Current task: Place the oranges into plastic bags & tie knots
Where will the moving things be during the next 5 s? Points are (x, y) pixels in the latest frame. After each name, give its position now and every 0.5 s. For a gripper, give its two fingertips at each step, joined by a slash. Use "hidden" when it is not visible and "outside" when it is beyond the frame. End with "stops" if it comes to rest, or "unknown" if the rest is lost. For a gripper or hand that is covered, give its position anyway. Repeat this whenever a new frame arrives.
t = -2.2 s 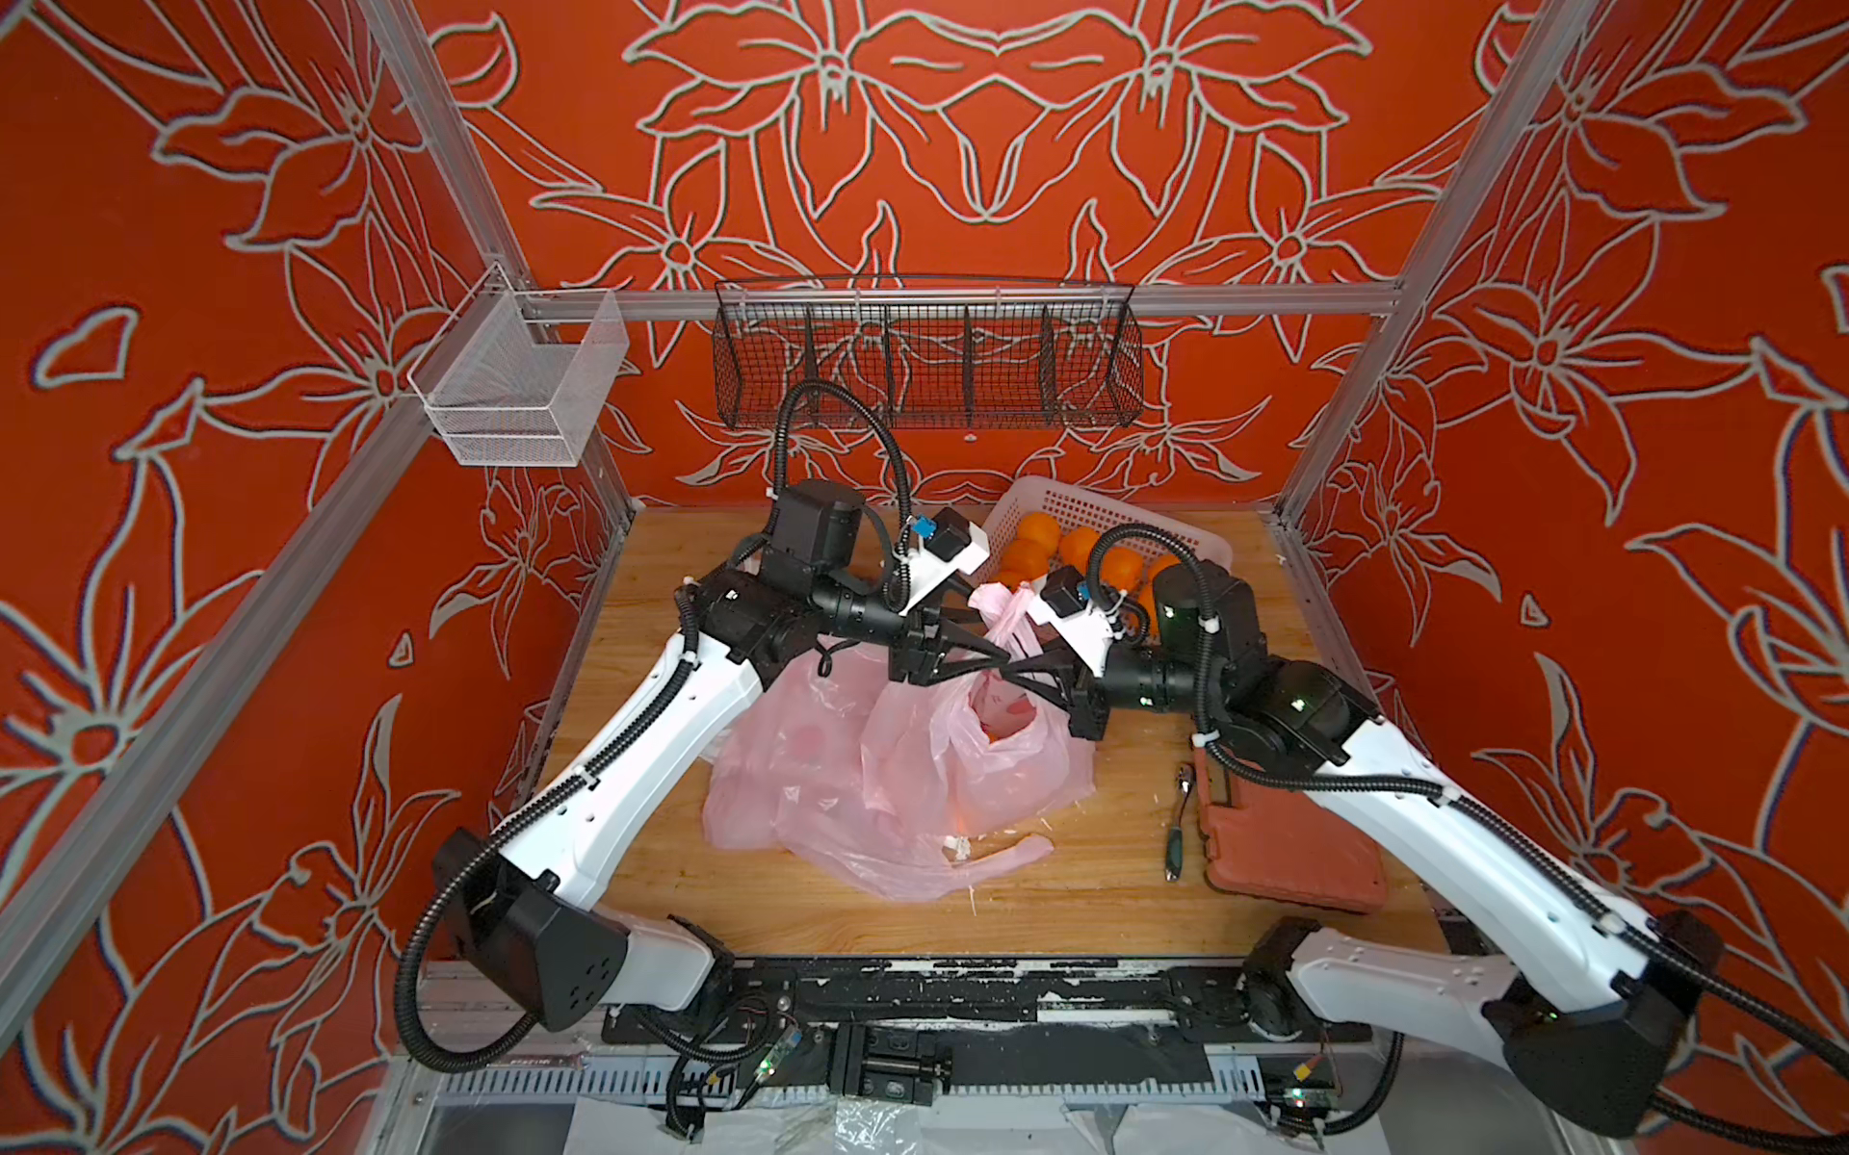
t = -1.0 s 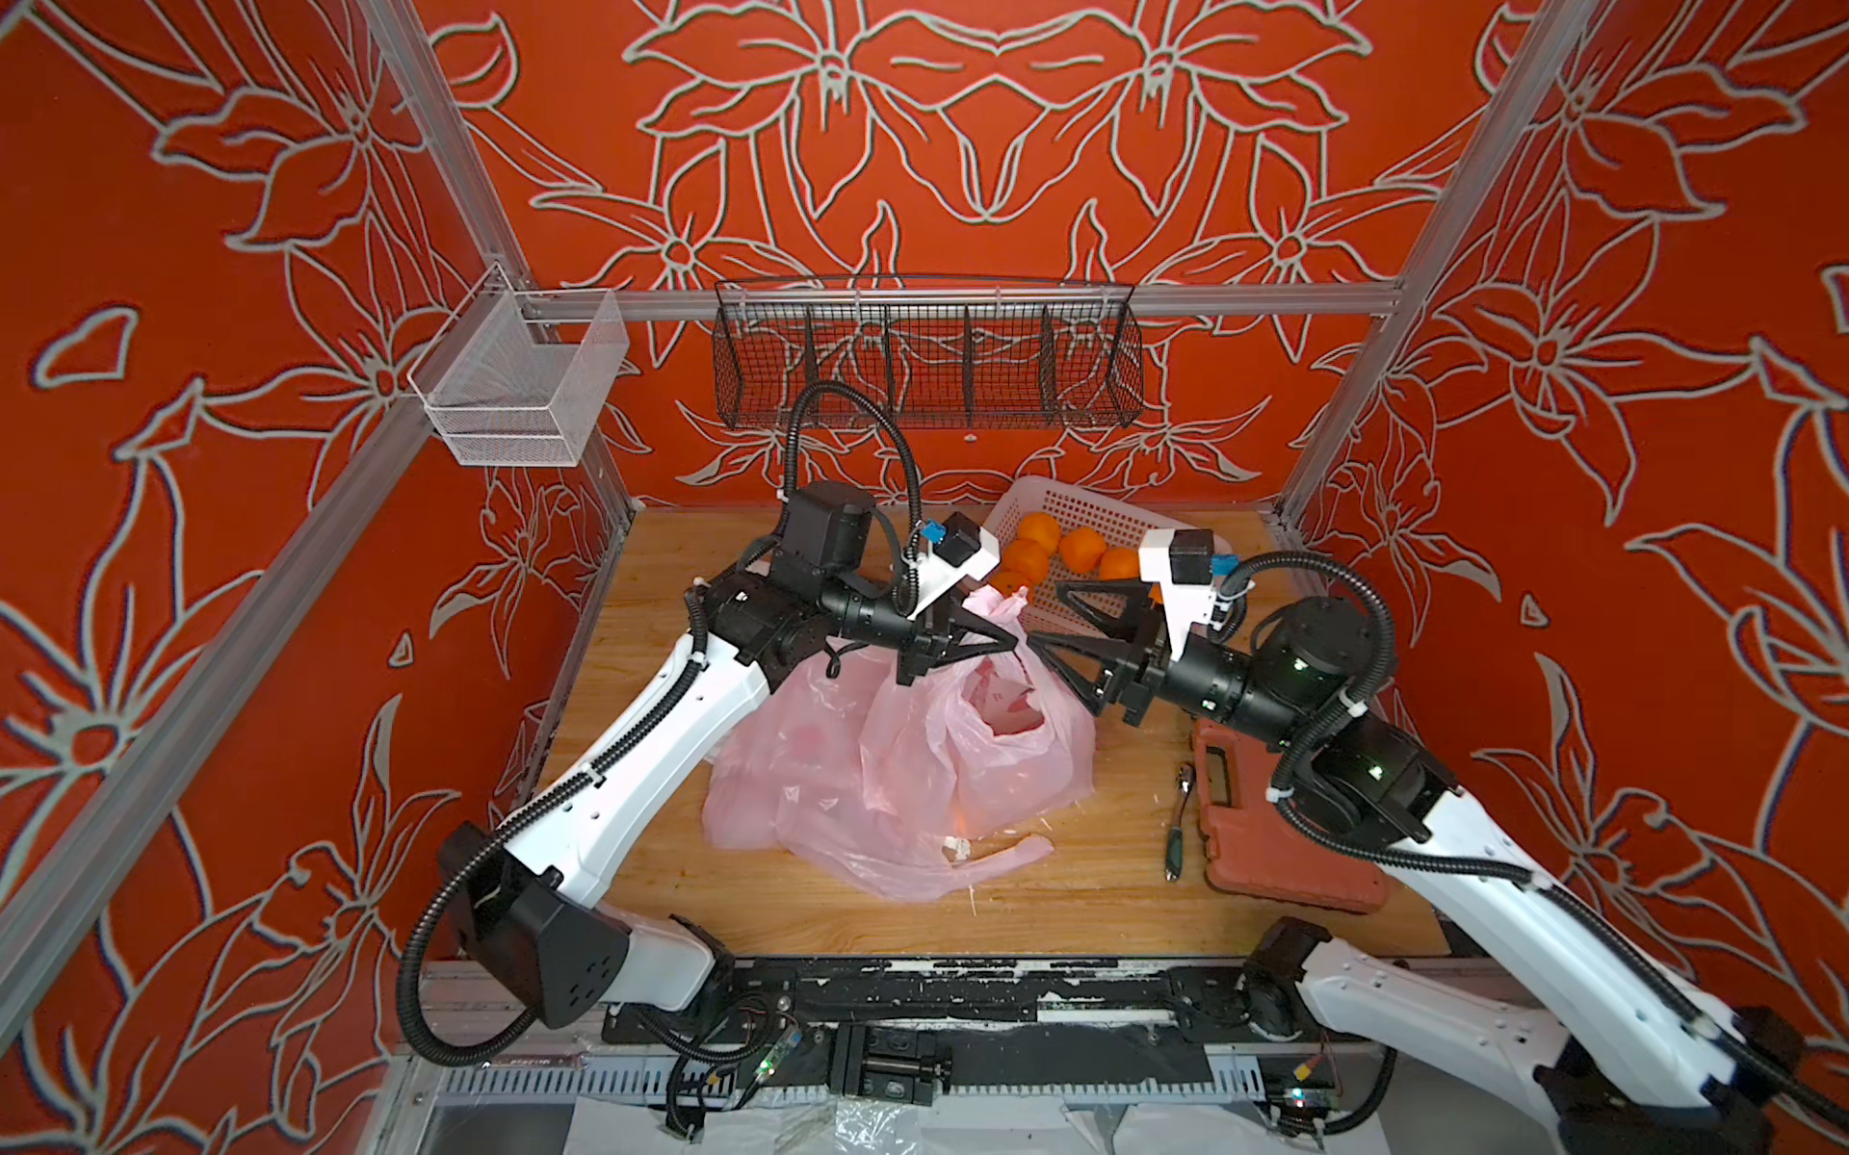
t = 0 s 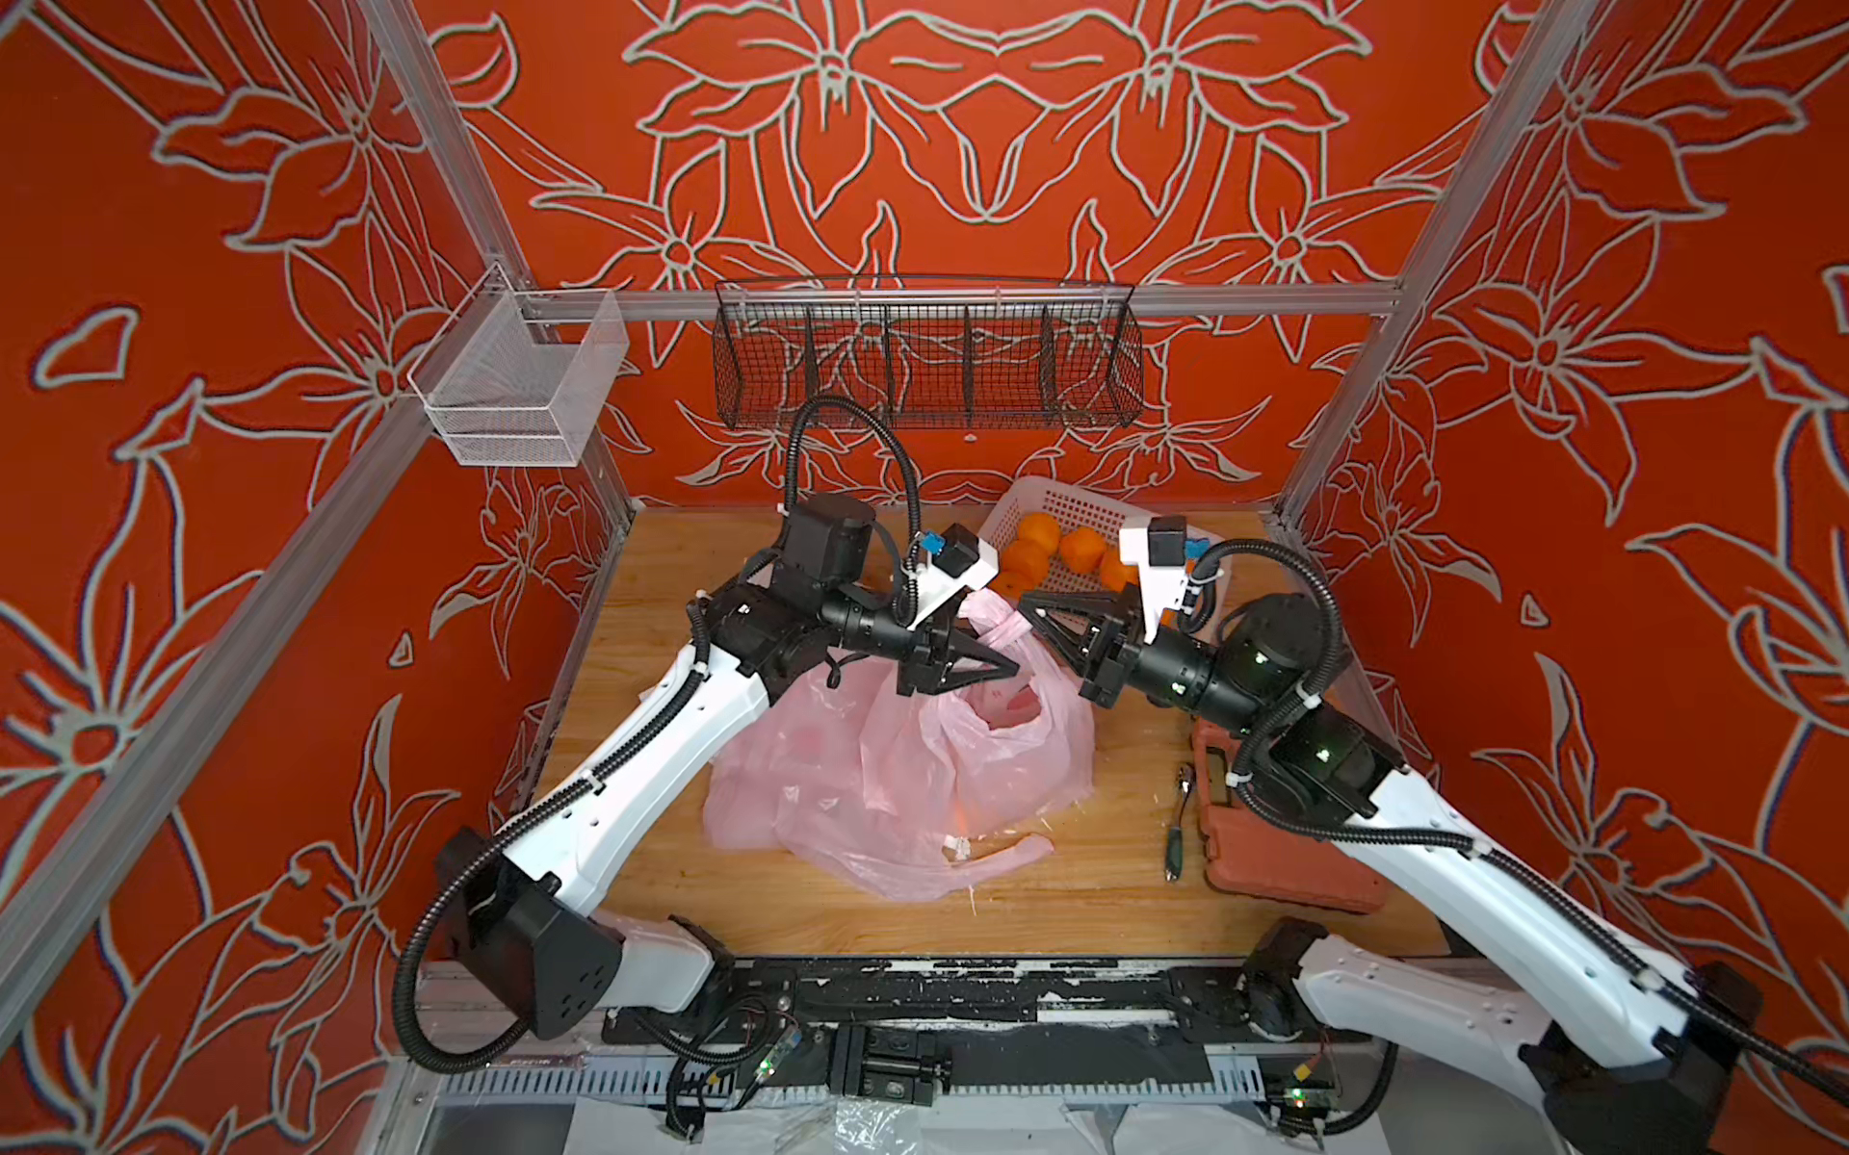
left gripper: (1020, 664)/(1020, 673) (1020, 642)/(1020, 651) (1018, 640)/(1018, 648) (1014, 635)/(1014, 643) (1007, 618)/(1007, 627) (1001, 597)/(1001, 605) (990, 590)/(990, 598) (984, 590)/(984, 599) (978, 591)/(978, 600) stops
right gripper: (1023, 598)/(1020, 609) (1028, 598)/(1025, 607) (1019, 591)/(1016, 600) (1036, 581)/(1020, 603) (1100, 568)/(1049, 623) (1082, 591)/(1024, 670) (1017, 582)/(964, 661) (995, 575)/(948, 655) (984, 572)/(945, 653) (976, 569)/(942, 653) (965, 580)/(944, 643)

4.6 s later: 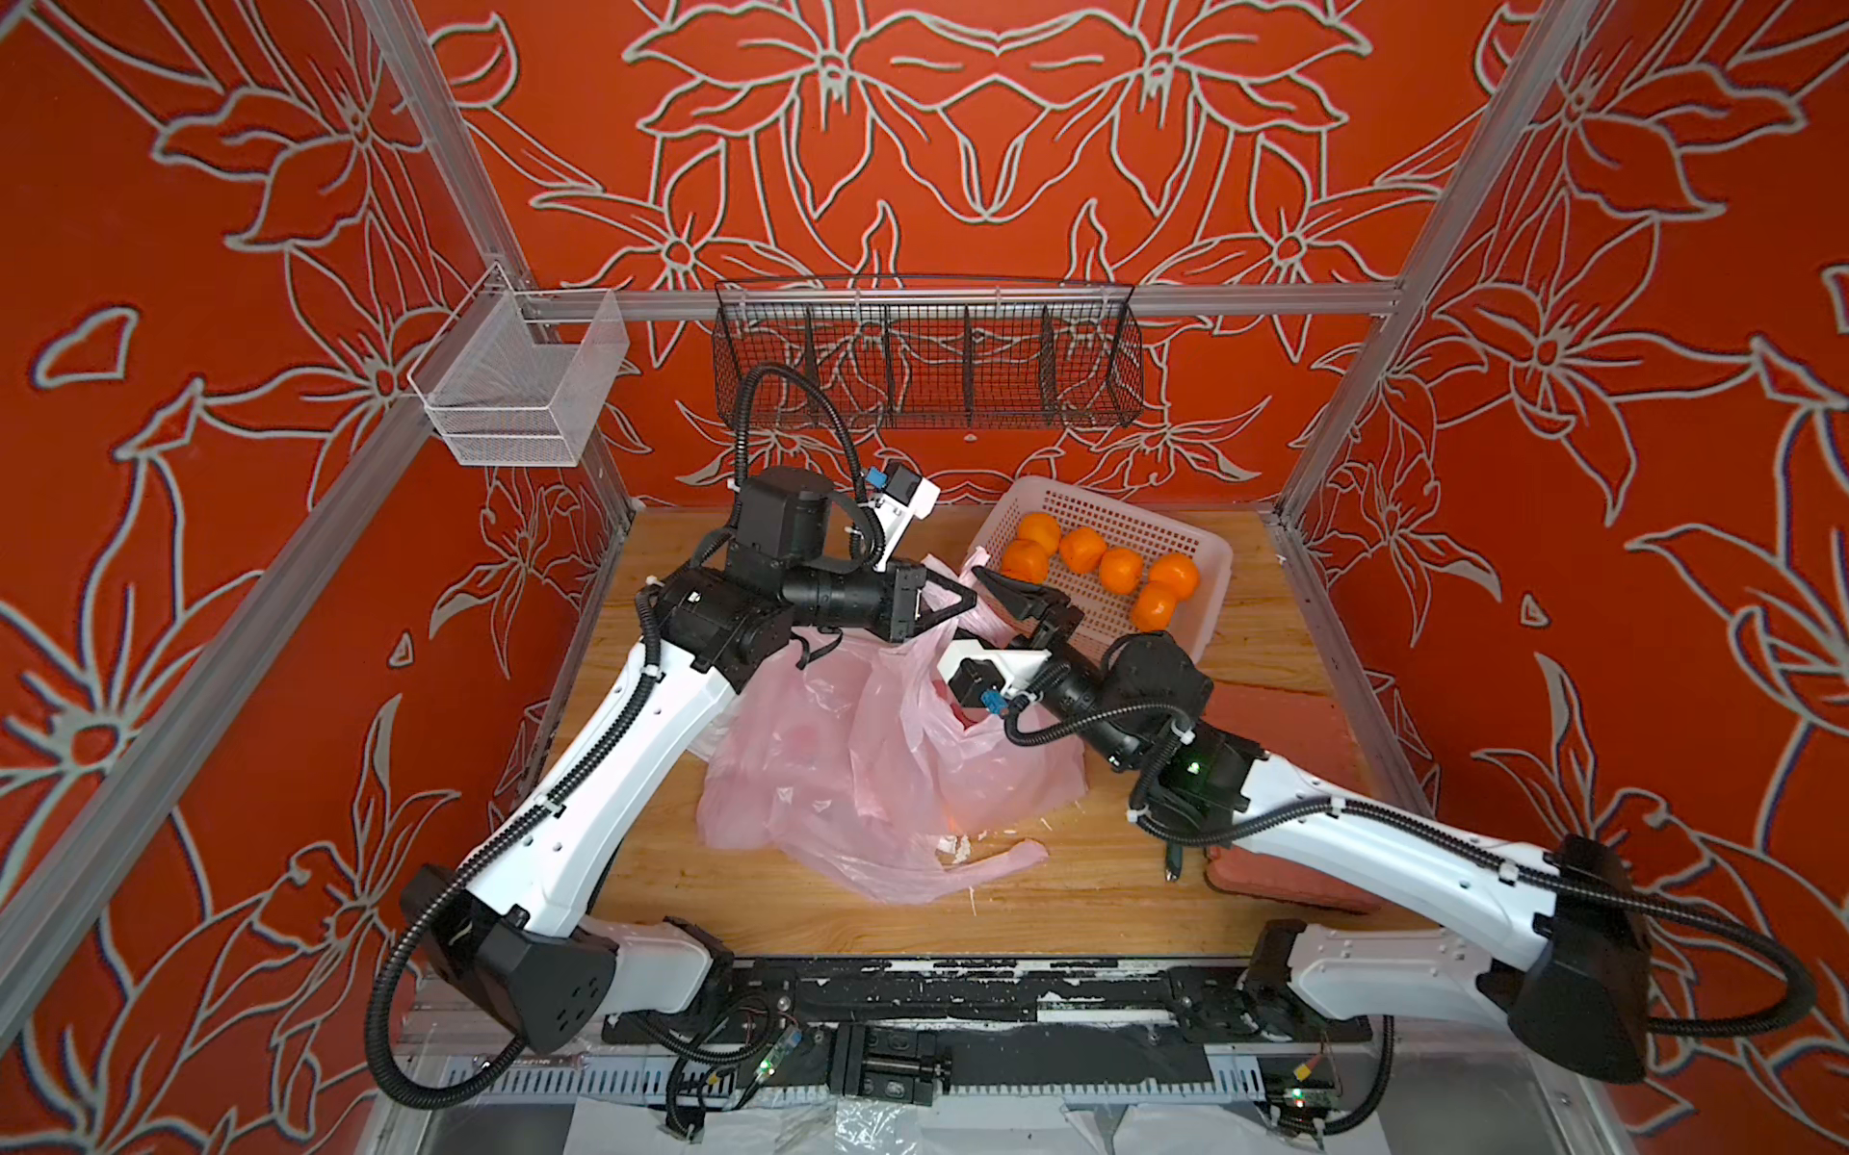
pink plastic bag with oranges: (988, 722) (988, 727) (988, 730) (995, 744) (998, 750) (1001, 755) stops
left gripper: (976, 595)/(976, 603) (974, 604)/(974, 616) (978, 611)/(971, 629) (917, 684)/(936, 722) (964, 753)/(979, 794) (1006, 736)/(1017, 763) (1026, 722)/(1034, 741) (1023, 714)/(1032, 730) stops
right gripper: (976, 569)/(942, 653) (962, 583)/(944, 641) (955, 602)/(949, 624) (988, 650)/(992, 662) (1007, 667)/(1012, 679) (1020, 679)/(1023, 691) (1028, 690)/(1030, 701) (1028, 698)/(1028, 710) (1024, 701)/(1019, 718) (1051, 693)/(1026, 734) (1047, 713)/(1029, 744)

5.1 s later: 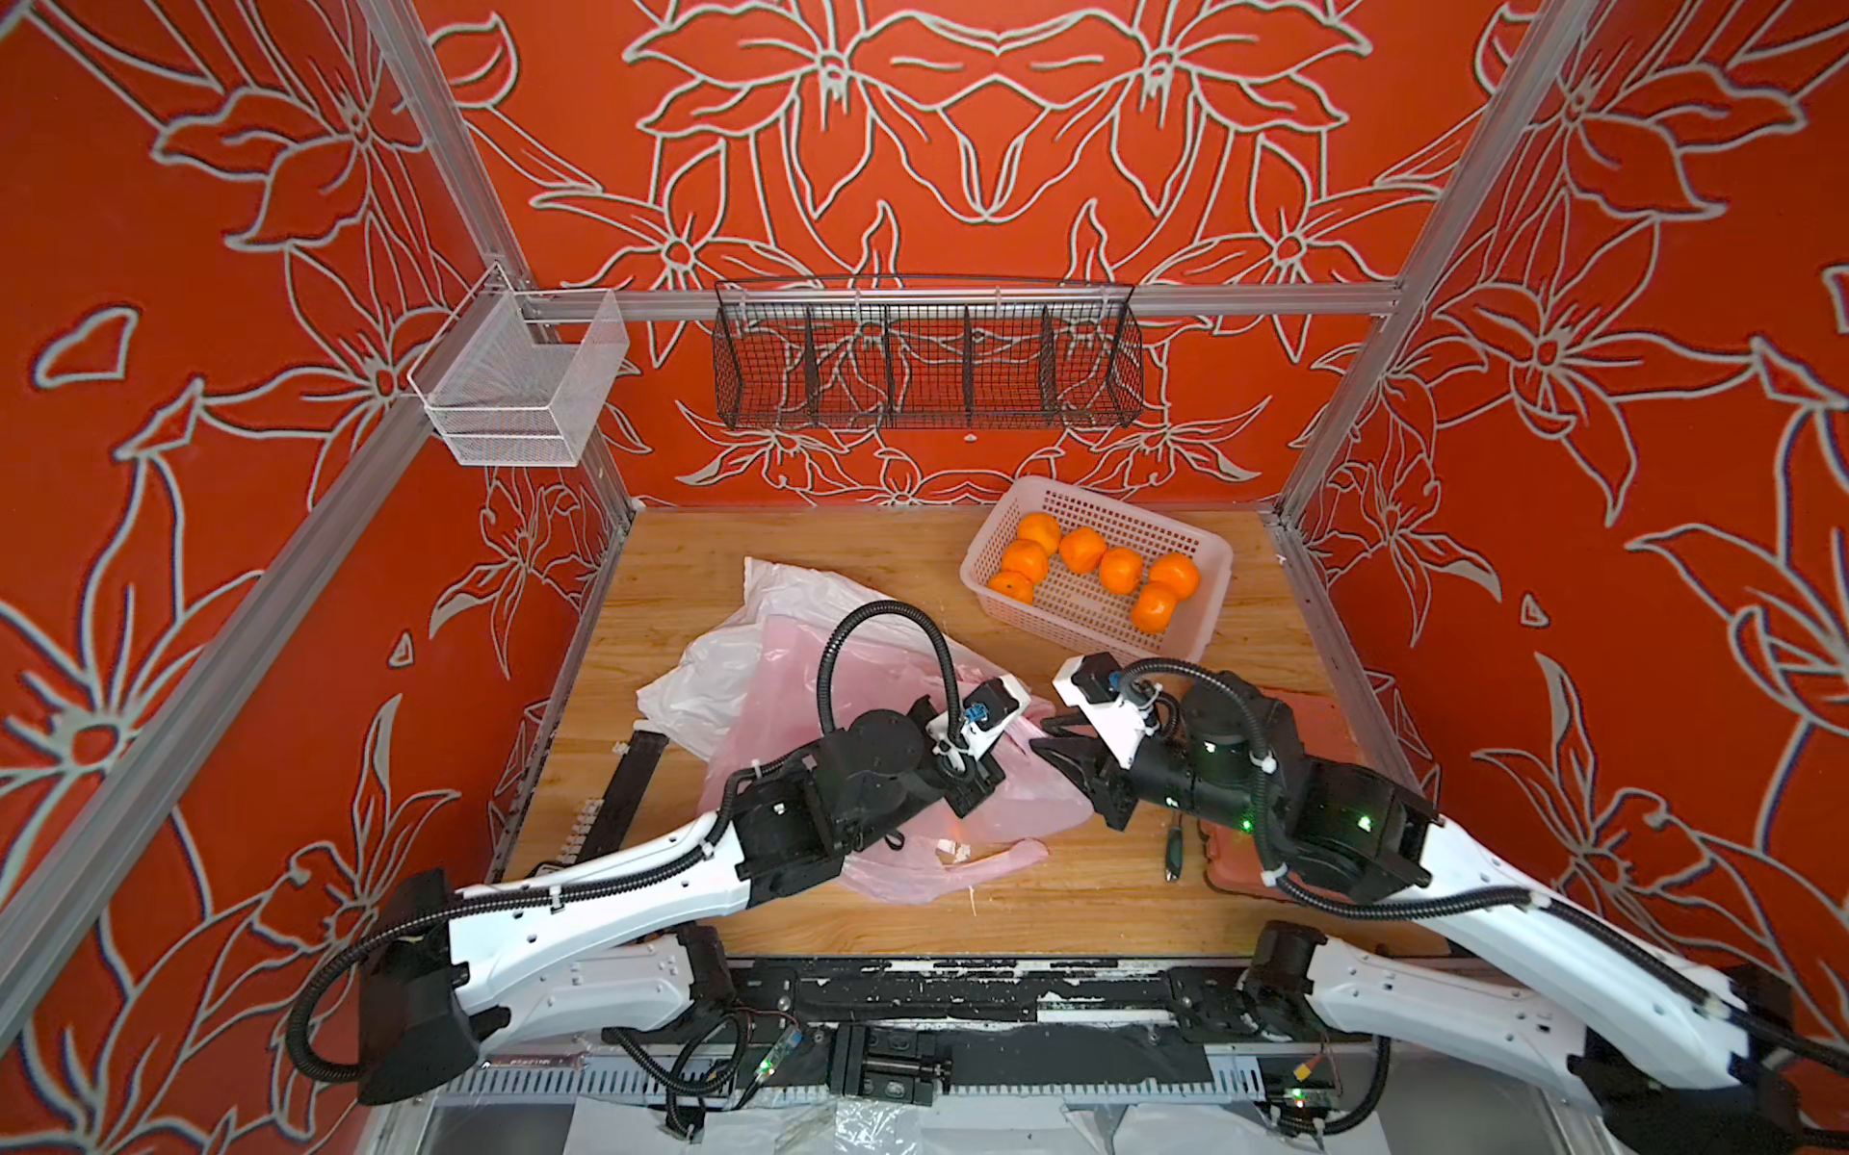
pink plastic bag with oranges: (1008, 762) (1000, 762) (1006, 762) (1012, 762) (1014, 764) (1009, 776) (1002, 791) (994, 763) (990, 713) (1007, 721) (1013, 739)
left gripper: (1017, 713)/(1026, 728) (1023, 725)/(1031, 742) (1013, 731)/(1023, 748) (1003, 737)/(1015, 754) (1000, 739)/(1011, 757) (985, 744)/(995, 760) (964, 751)/(974, 766) (920, 724)/(928, 737) (875, 702)/(881, 713) (873, 725)/(878, 735) (893, 737)/(892, 754)
right gripper: (1043, 719)/(1029, 745) (1023, 719)/(1023, 733) (1018, 679)/(1003, 702) (1013, 640)/(984, 671) (953, 652)/(933, 676) (949, 663)/(942, 682) (979, 662)/(981, 680) (1043, 639)/(1048, 652) (1111, 613)/(1113, 623) (1126, 621)/(1130, 641) (1094, 637)/(1104, 679)

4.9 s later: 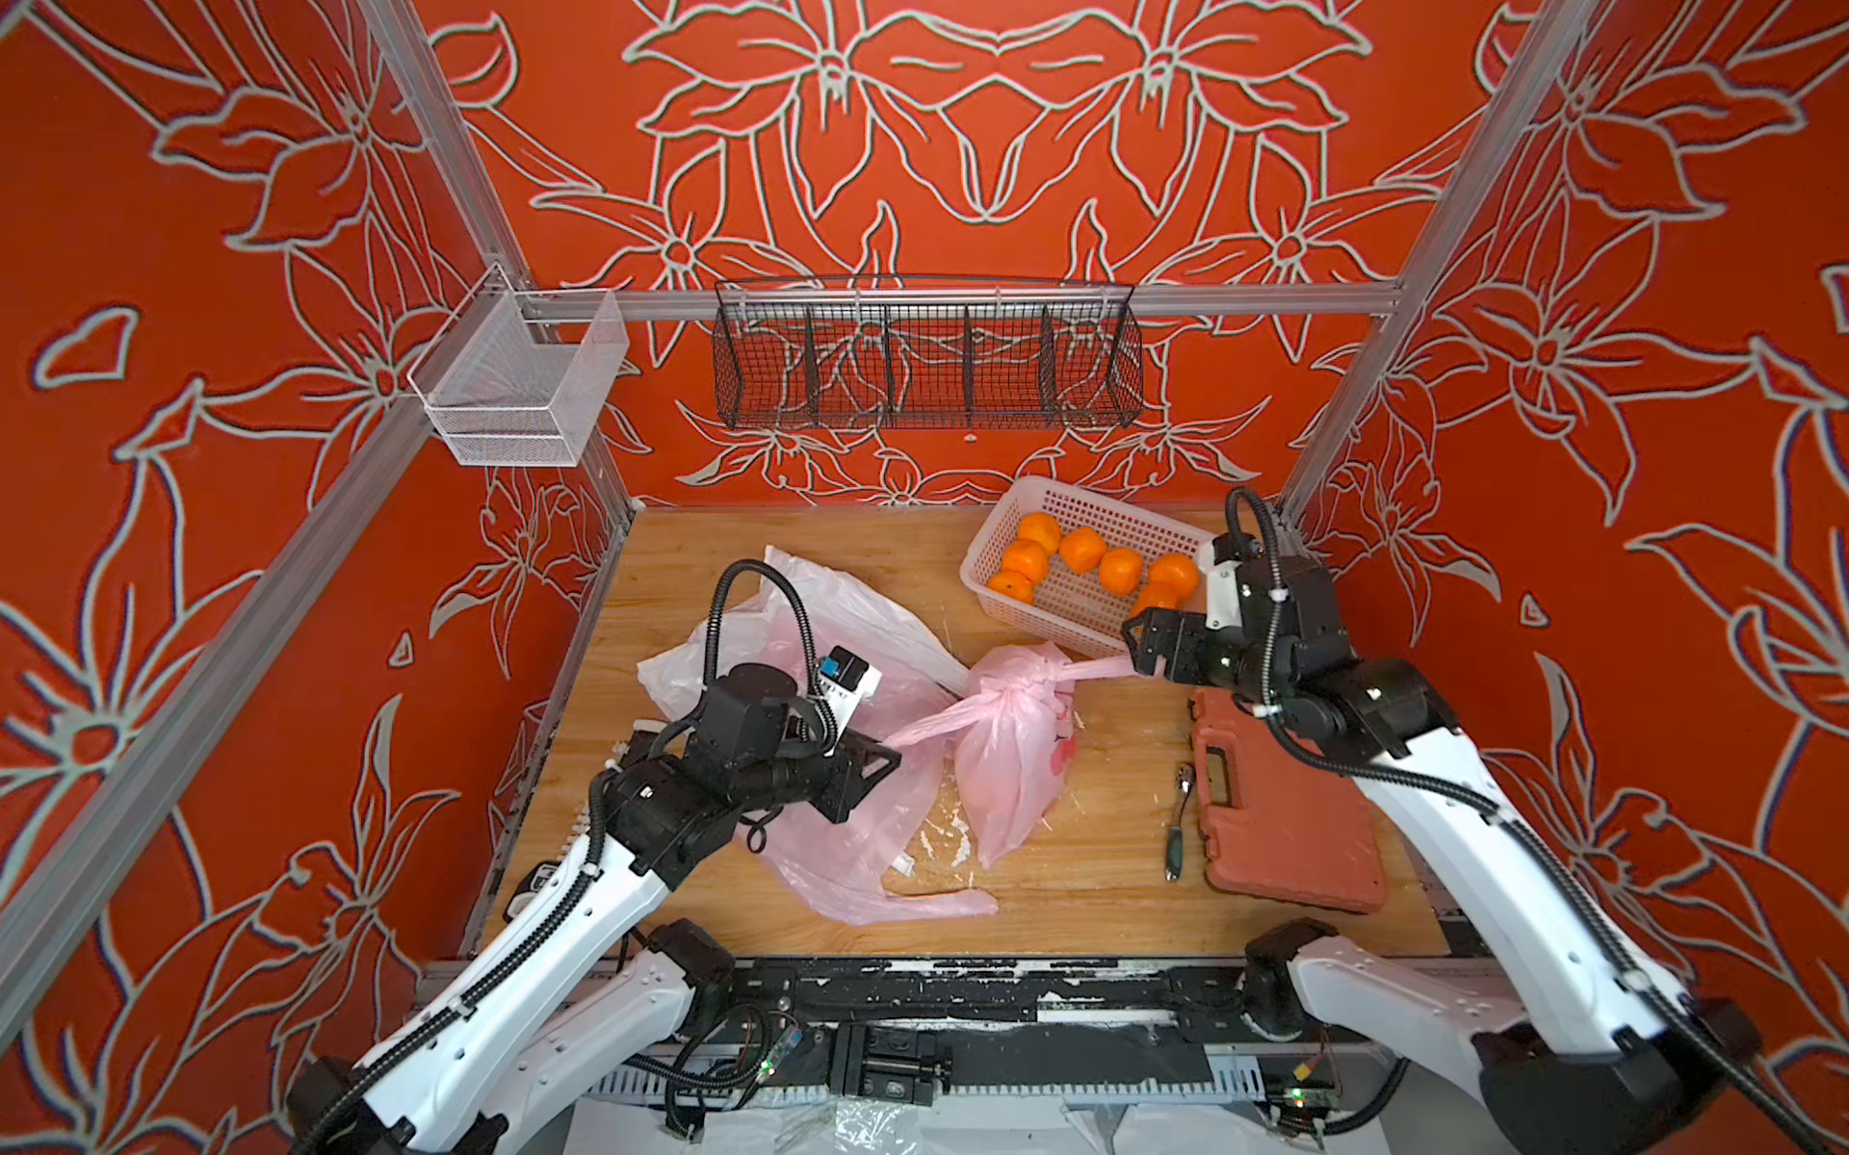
pink plastic bag with oranges: (1014, 736) (1009, 748) (1005, 742) (1177, 687) (1283, 636) (1266, 609) stops
left gripper: (896, 751)/(898, 759) (884, 701)/(876, 739) (861, 684)/(858, 728) (902, 684)/(898, 728) (928, 689)/(923, 733) (923, 717)/(915, 763) (911, 751)/(903, 797) (884, 741)/(887, 785) (874, 744)/(880, 786) (910, 778)/(904, 826) (945, 802)/(932, 848)
right gripper: (1124, 627)/(1135, 667) (1012, 665)/(1019, 710) (997, 679)/(1005, 710) (1154, 615)/(1165, 638) (1255, 564)/(1267, 581) (1227, 557)/(1234, 582) (1130, 643)/(1130, 685) (1002, 776)/(1021, 820) (995, 776)/(1014, 814) (1004, 766)/(1017, 803) (1020, 749)/(1028, 783)

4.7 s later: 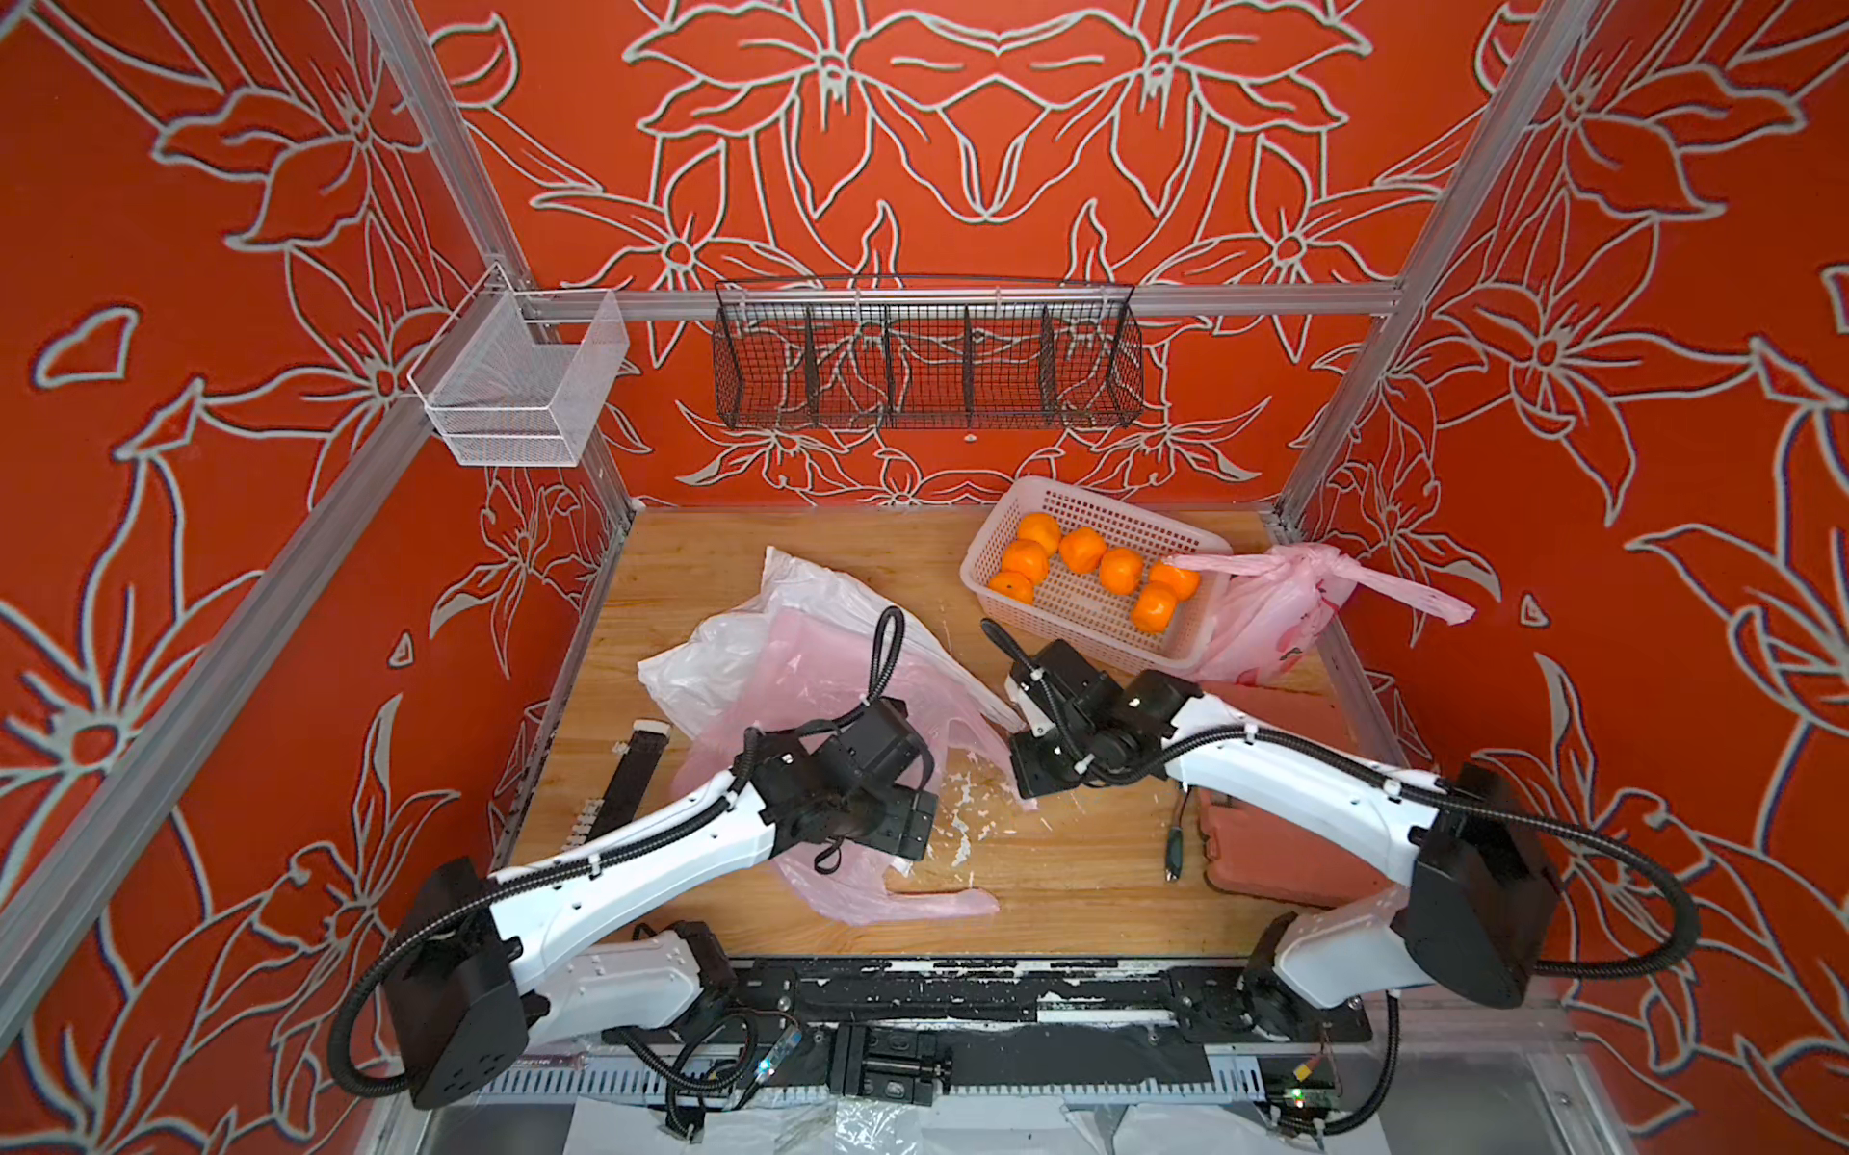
pink printed plastic bag: (844, 759) (847, 756) (850, 753) (874, 743) (927, 722) (979, 702) (972, 707) (959, 703) (949, 695) (936, 668) (930, 654)
left gripper: (936, 803)/(922, 855) (954, 802)/(940, 842) (972, 801)/(959, 830) (977, 780)/(968, 802) (965, 731)/(961, 749) (953, 681)/(953, 696) (951, 682)/(951, 696) (953, 674)/(953, 686) (937, 670)/(937, 682) (892, 633)/(892, 644) (880, 618)/(880, 629)
right gripper: (1011, 754)/(1020, 791) (1028, 745)/(1034, 776) (1045, 736)/(1049, 760) (1056, 718)/(1065, 743) (1060, 687)/(1084, 725) (1063, 655)/(1103, 707) (989, 653)/(1029, 691) (957, 648)/(992, 683) (962, 651)/(988, 679) (988, 650)/(1000, 669) (1020, 646)/(1033, 680)

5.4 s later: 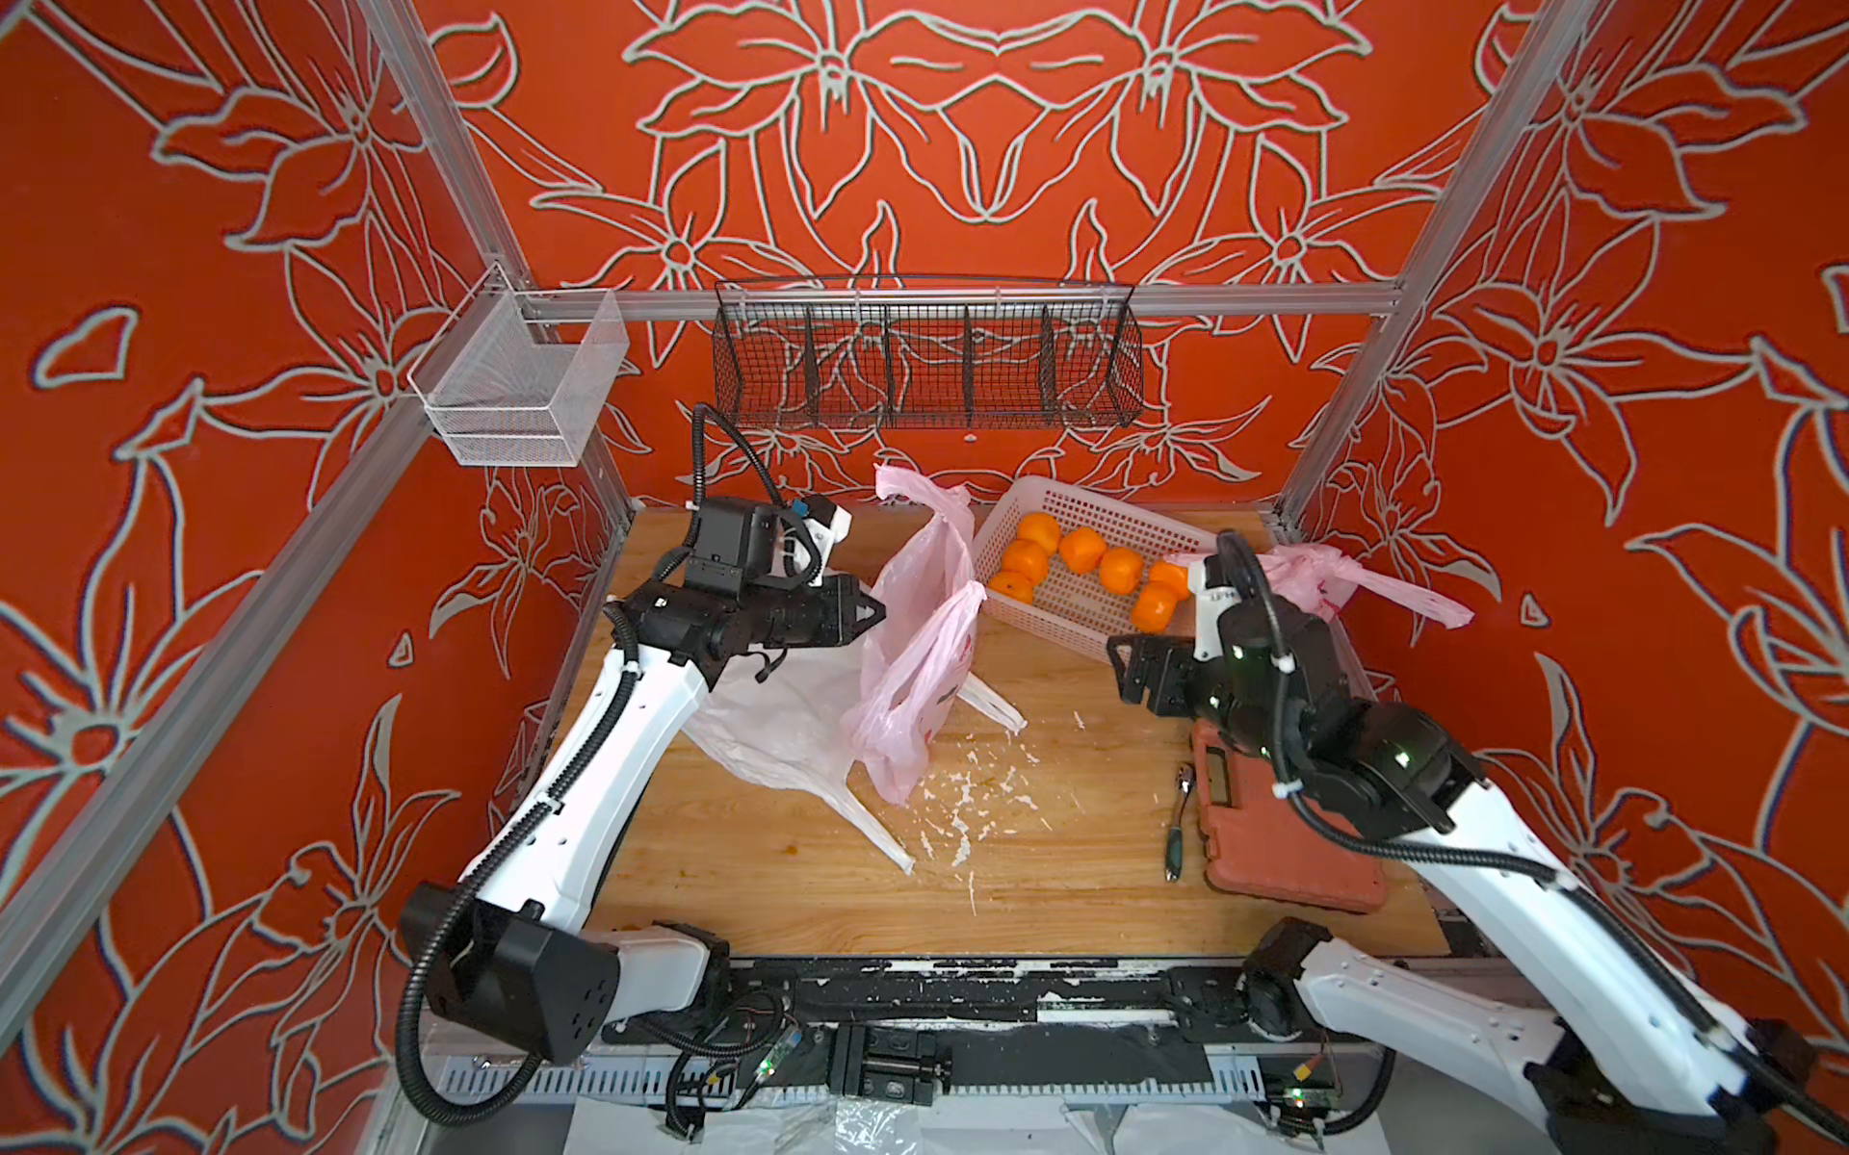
pink printed plastic bag: (916, 635) (933, 621) (907, 618) (893, 621) (896, 621) (883, 631) (871, 641) (857, 637) (847, 627) (842, 628) (858, 632)
left gripper: (887, 606)/(887, 615) (898, 580)/(898, 589) (875, 577)/(875, 586) (878, 589)/(878, 598) (881, 589)/(881, 598) (858, 589)/(858, 598) (834, 589)/(834, 598) (815, 588)/(815, 598) (805, 592)/(804, 607) (807, 603)/(804, 620) (820, 603)/(820, 615)
right gripper: (1109, 641)/(1121, 696) (1133, 572)/(1127, 612) (1133, 572)/(1144, 603) (1130, 580)/(1164, 603) (1083, 569)/(1081, 606) (997, 570)/(997, 610) (910, 571)/(914, 613) (914, 588)/(941, 629) (1090, 558)/(1103, 595) (1101, 560)/(1134, 583) (1089, 560)/(1127, 583)

